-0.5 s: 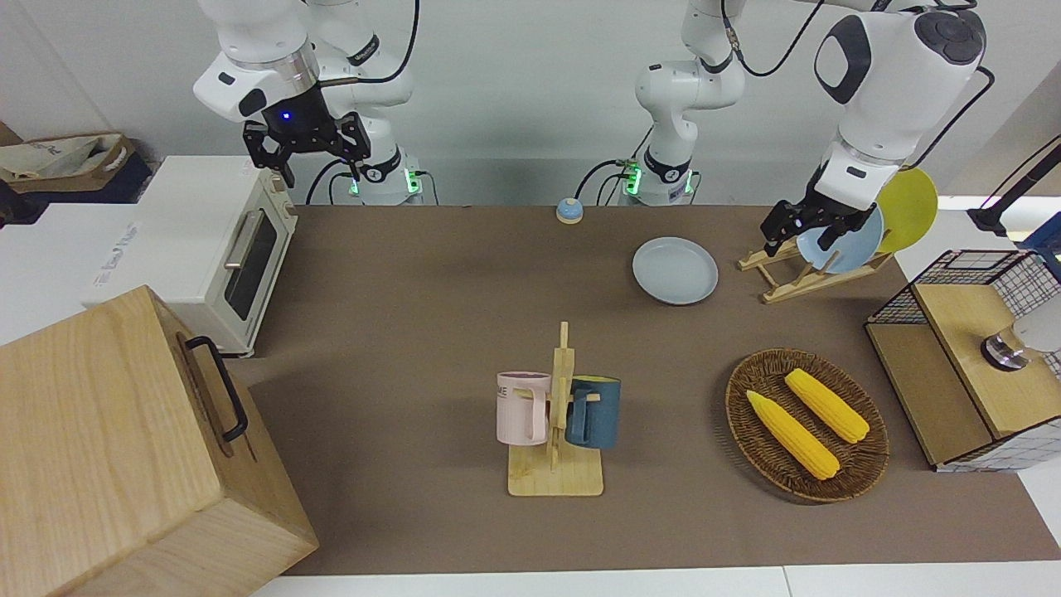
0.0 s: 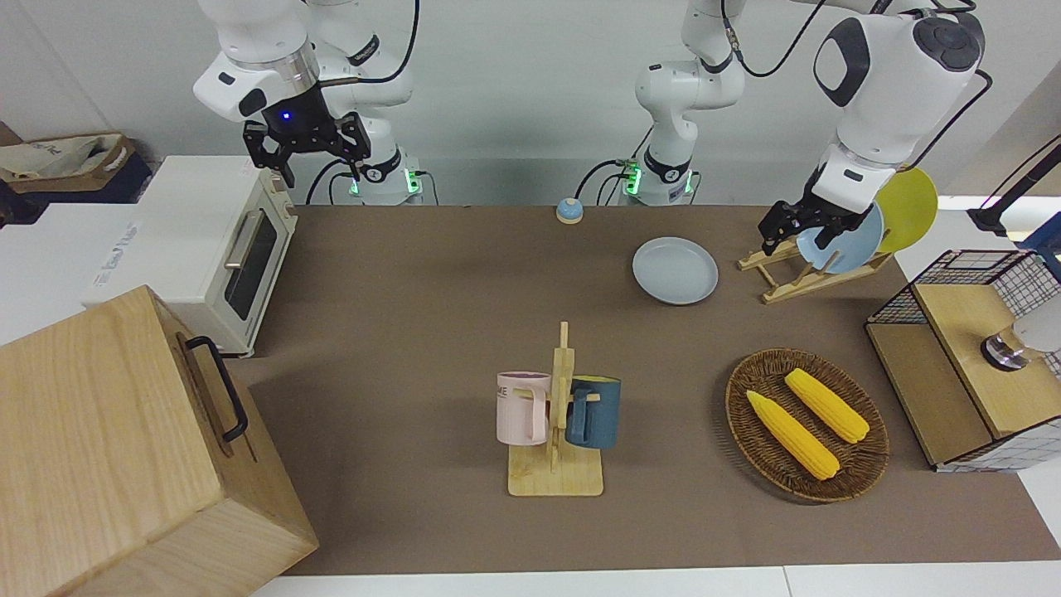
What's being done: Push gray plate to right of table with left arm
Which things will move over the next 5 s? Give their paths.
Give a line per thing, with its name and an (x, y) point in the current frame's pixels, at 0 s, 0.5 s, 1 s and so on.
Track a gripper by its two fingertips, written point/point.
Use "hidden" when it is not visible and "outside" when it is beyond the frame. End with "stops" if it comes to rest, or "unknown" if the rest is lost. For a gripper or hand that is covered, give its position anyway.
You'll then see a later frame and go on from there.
gray plate: (675, 270) (675, 270) (675, 270) (675, 270) (675, 270) (676, 272) (679, 278) (680, 279) (677, 284) (653, 296) (607, 305)
robot's left gripper: (768, 251)/(816, 245) (759, 251)/(805, 244) (738, 256)/(779, 250) (717, 260)/(756, 254) (706, 269)/(742, 264) (708, 278)/(728, 276) (715, 278)/(719, 278) (716, 278)/(718, 278) (716, 279)/(718, 279) (692, 292)/(694, 292) (641, 297)/(642, 296)

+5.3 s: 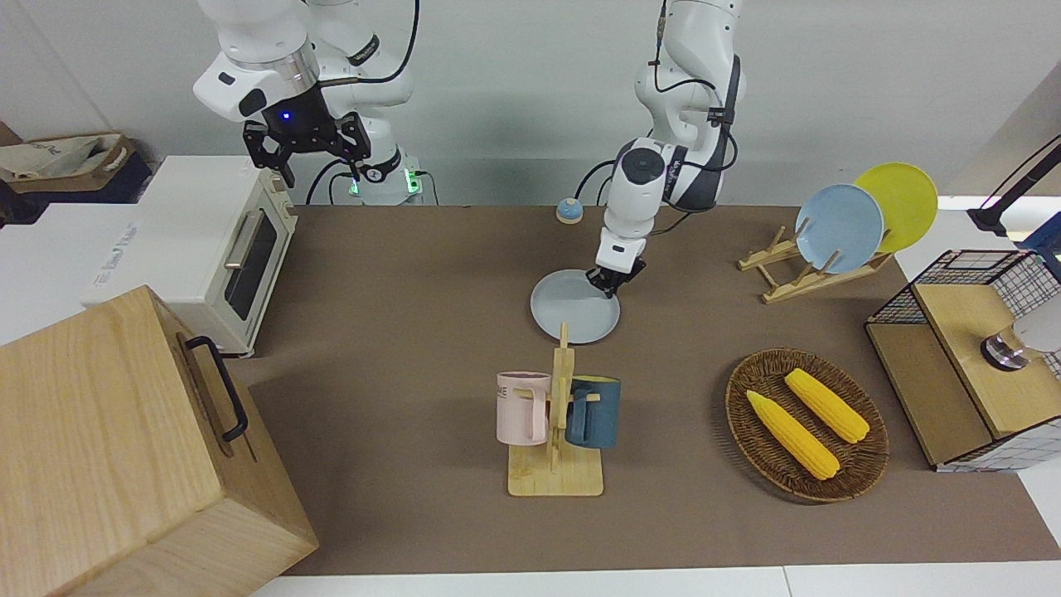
gray plate: (575, 307) (511, 305) (484, 304) (466, 303) stops
robot's left gripper: (609, 295)/(611, 294) (545, 292)/(546, 291) (507, 289)/(508, 289) (502, 289)/(503, 288) (495, 293)/(510, 287) (491, 296)/(526, 278) (526, 287)/(565, 270) (600, 273)/(644, 258) (670, 258)/(719, 245) (714, 243)/(765, 240) (728, 227)/(782, 226)

